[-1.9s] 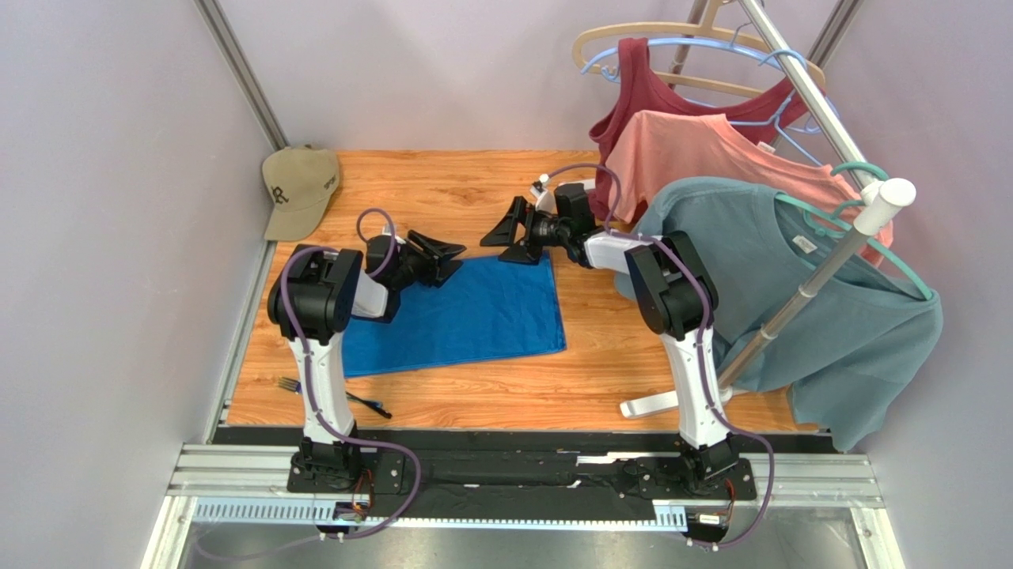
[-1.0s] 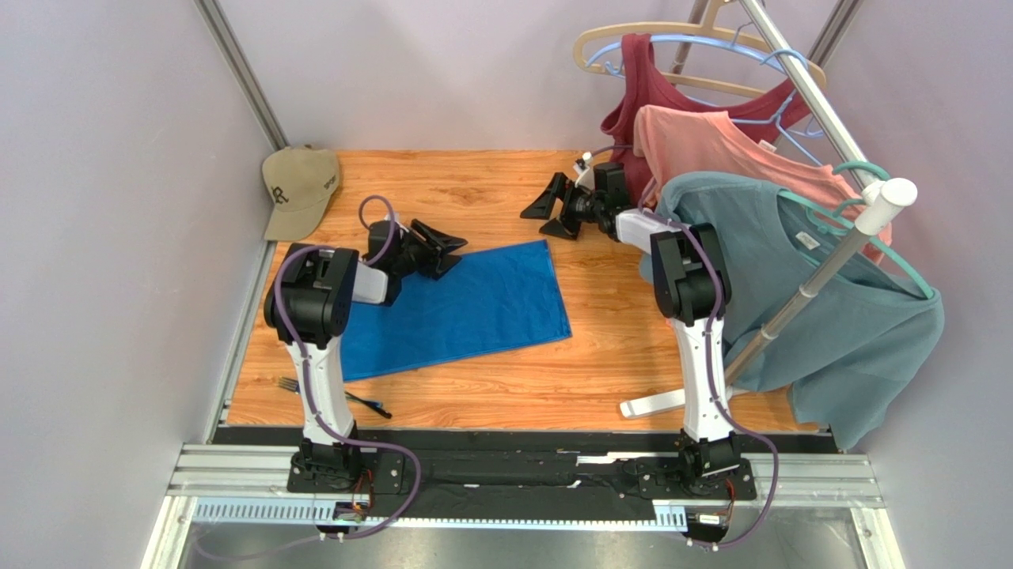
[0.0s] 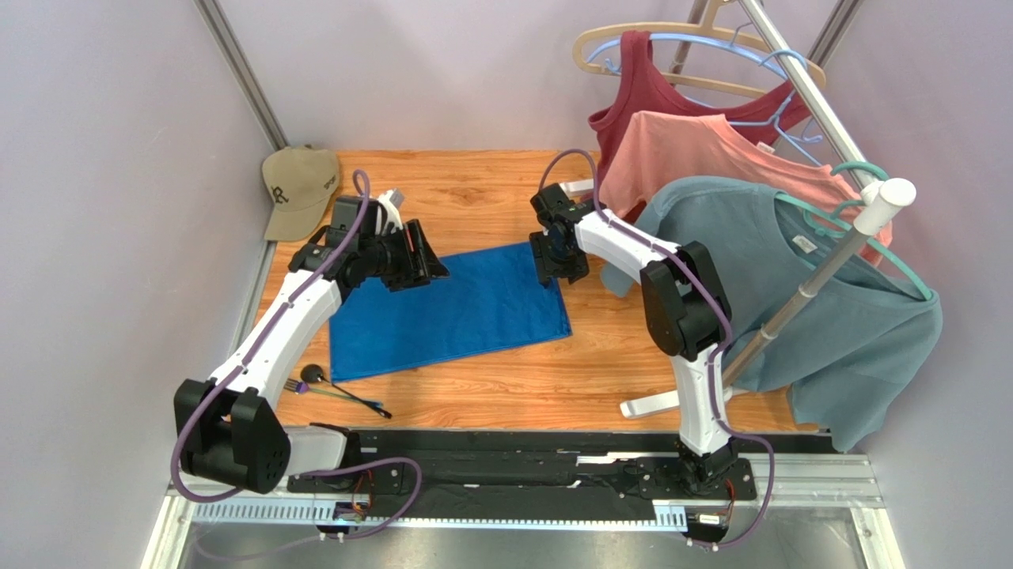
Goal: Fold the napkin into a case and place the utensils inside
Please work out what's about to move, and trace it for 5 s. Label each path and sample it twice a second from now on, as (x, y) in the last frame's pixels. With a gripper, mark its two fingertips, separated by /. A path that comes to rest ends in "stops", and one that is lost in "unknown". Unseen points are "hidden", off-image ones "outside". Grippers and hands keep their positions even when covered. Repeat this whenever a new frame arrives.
blue napkin: (449, 310) (451, 309) (459, 307) (491, 303) (503, 302) (492, 306) (489, 307) (490, 307) (490, 307) (504, 310) (498, 308)
robot's left gripper: (429, 280)/(448, 273) (435, 296)/(452, 288) (445, 295)/(459, 289) (488, 284)/(492, 282) (529, 281)/(532, 279) (479, 291)/(483, 288) (543, 334)/(544, 333) (525, 319)/(528, 317) (494, 306)/(496, 304) (523, 303)/(525, 301) (447, 314)/(450, 312)
robot's right gripper: (548, 286)/(570, 282) (552, 291)/(565, 289) (557, 287)/(557, 287) (587, 265)/(587, 265) (546, 247)/(546, 247) (530, 254)/(530, 254) (533, 250)/(533, 250) (531, 253)/(531, 253) (525, 255)/(525, 255) (512, 252)/(512, 252) (506, 259)/(506, 259)

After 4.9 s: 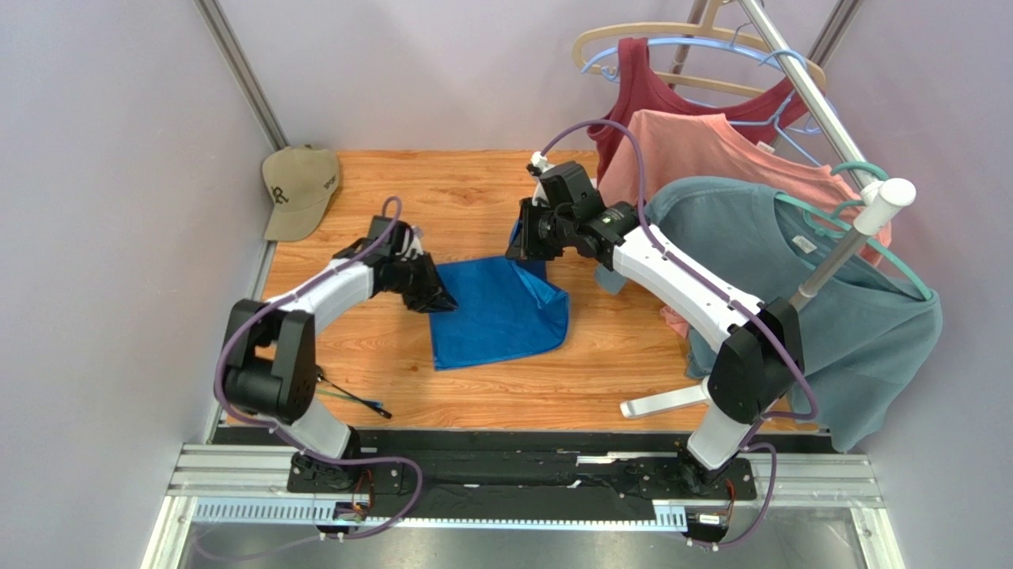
blue napkin: (499, 308) (495, 310) (492, 311) (492, 312) (491, 312) (491, 311) (492, 308) (474, 325) (477, 317) stops
robot's left gripper: (455, 309)/(458, 307) (451, 335)/(453, 334) (451, 333)/(453, 332) (440, 334)/(441, 334) (447, 336)/(447, 336) (426, 303)/(435, 298) (467, 315)/(470, 314) (487, 351)/(493, 349) (422, 325)/(444, 317) (406, 339)/(428, 332) (413, 361)/(429, 354)
robot's right gripper: (509, 256)/(509, 256) (470, 286)/(470, 286) (453, 308)/(453, 308) (447, 308)/(447, 308) (446, 310)/(446, 310) (463, 293)/(487, 300) (525, 343)/(529, 343) (521, 284)/(531, 281) (532, 335)/(561, 333) (525, 348)/(549, 351) (529, 294)/(550, 292)

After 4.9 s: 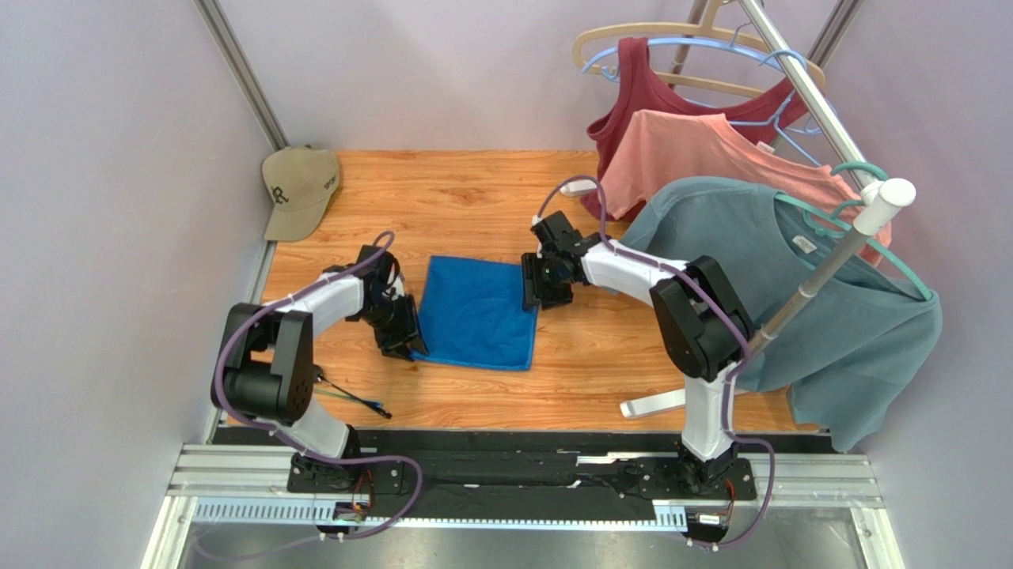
robot's left gripper: (414, 358)/(428, 352) (411, 356)/(427, 347) (412, 365)/(426, 358) (415, 363)/(424, 358) (416, 365)/(424, 360) (419, 362)/(422, 360) (420, 353)/(420, 353) (426, 256)/(426, 256) (422, 315)/(422, 315) (421, 320)/(421, 320) (422, 323)/(422, 323)
robot's right gripper: (527, 307)/(545, 306) (534, 316)/(565, 317) (522, 357)/(544, 369) (520, 363)/(533, 374) (525, 368)/(528, 371) (527, 366)/(527, 366) (531, 357)/(531, 358) (524, 262)/(524, 262) (501, 333)/(501, 333) (487, 349)/(489, 350) (494, 355)/(501, 360)

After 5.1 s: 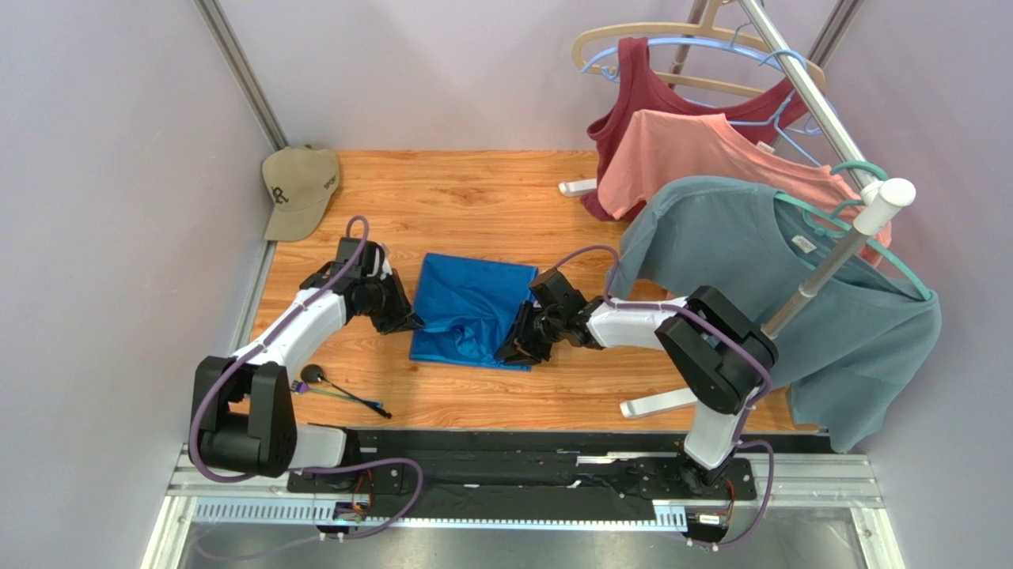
blue napkin: (473, 311) (472, 313) (466, 314) (470, 313) (483, 322) (487, 332) (481, 334) stops
robot's left gripper: (422, 325)/(422, 325) (422, 332)/(422, 332) (424, 338)/(424, 338) (426, 337)/(426, 337) (430, 347)/(430, 347) (442, 358)/(442, 358) (435, 368)/(435, 368) (426, 385)/(426, 385) stops
robot's right gripper: (496, 356)/(503, 361) (493, 356)/(502, 362) (486, 357)/(497, 361) (502, 353)/(502, 353) (532, 347)/(533, 347) (524, 353)/(537, 354) (527, 377)/(548, 381) (530, 373)/(550, 387) (528, 377)/(540, 388) (526, 374)/(535, 386) (530, 376)/(533, 380)

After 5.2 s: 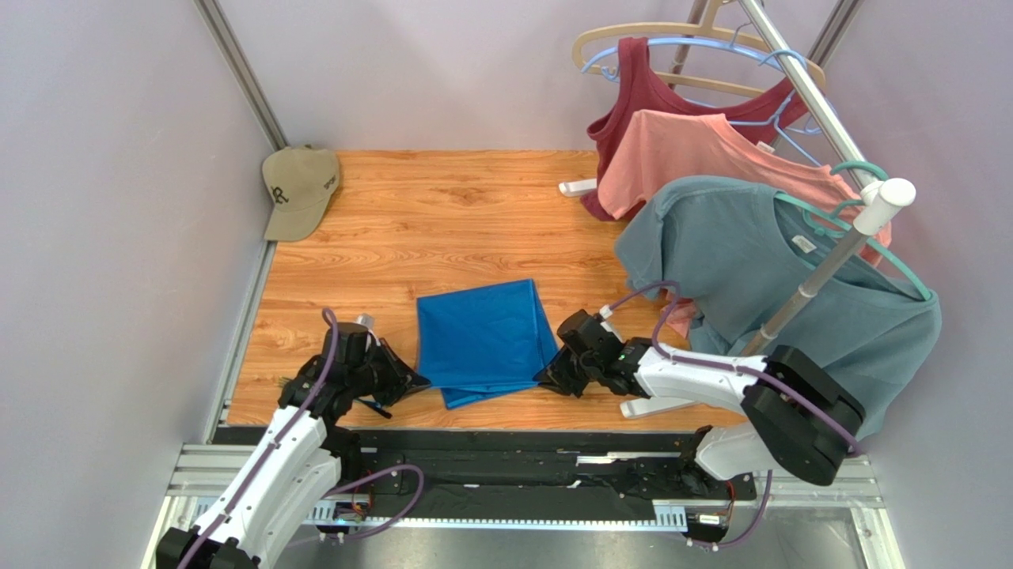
blue napkin: (484, 341) (488, 331) (493, 302) (497, 307) (499, 330) (502, 340) (502, 344) (497, 326) (492, 306) (498, 316) (500, 321)
robot's left gripper: (427, 382)/(427, 382) (430, 359)/(430, 359) (438, 196)/(438, 196) (449, 268)/(449, 268) (456, 363)/(456, 363) (449, 364)/(449, 364) (444, 379)/(444, 379) (449, 377)/(449, 377) (448, 327)/(448, 327) (444, 356)/(444, 356) (450, 365)/(450, 365)
robot's right gripper: (538, 378)/(541, 381) (541, 348)/(541, 348) (540, 188)/(540, 188) (536, 257)/(537, 257) (556, 343)/(557, 343) (552, 356)/(552, 356) (549, 377)/(549, 377) (538, 338)/(539, 338) (551, 312)/(551, 312) (550, 346)/(550, 346) (554, 353)/(554, 353)

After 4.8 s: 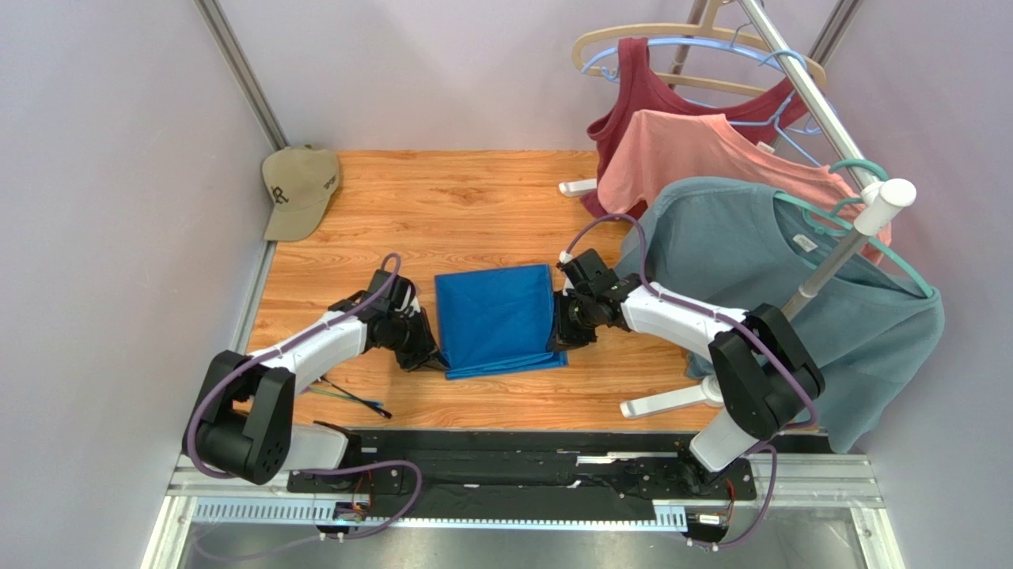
robot's left gripper: (447, 367)/(447, 367) (452, 369)/(452, 369) (449, 373)/(452, 371) (440, 362)/(445, 359) (466, 370)/(467, 369) (459, 381)/(460, 380) (448, 372)/(468, 364) (442, 388)/(464, 379) (455, 388)/(455, 388) (445, 387)/(448, 386) (444, 365)/(447, 364)
robot's right gripper: (550, 349)/(551, 349) (555, 353)/(555, 353) (562, 353)/(562, 353) (566, 354)/(566, 354) (564, 354)/(575, 355) (562, 355)/(573, 355) (559, 358)/(571, 359) (565, 363)/(578, 364) (570, 373)/(570, 373) stops

